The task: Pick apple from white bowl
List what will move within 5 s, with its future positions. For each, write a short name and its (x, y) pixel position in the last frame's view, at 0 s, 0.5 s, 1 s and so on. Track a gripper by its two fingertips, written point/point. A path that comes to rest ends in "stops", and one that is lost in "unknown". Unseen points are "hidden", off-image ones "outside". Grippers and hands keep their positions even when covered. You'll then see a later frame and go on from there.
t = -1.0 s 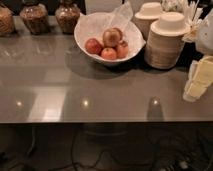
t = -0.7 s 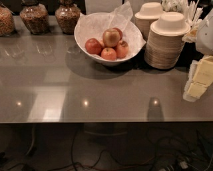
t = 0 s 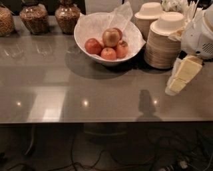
robot gripper with yellow fingers: (170, 93)/(170, 37) (144, 77)/(151, 27) (130, 65)/(140, 17) (120, 56)/(131, 11) (112, 51)/(121, 9) (109, 46)/(117, 11) (107, 45)/(114, 14) (106, 47)/(113, 19) (105, 49)/(112, 23) (106, 47)/(111, 28) (107, 46)/(112, 29)

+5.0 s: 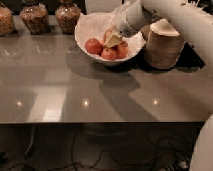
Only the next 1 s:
robot gripper with yellow fingers: (107, 46)/(112, 29) (110, 47)/(114, 29) (111, 50)/(113, 29)

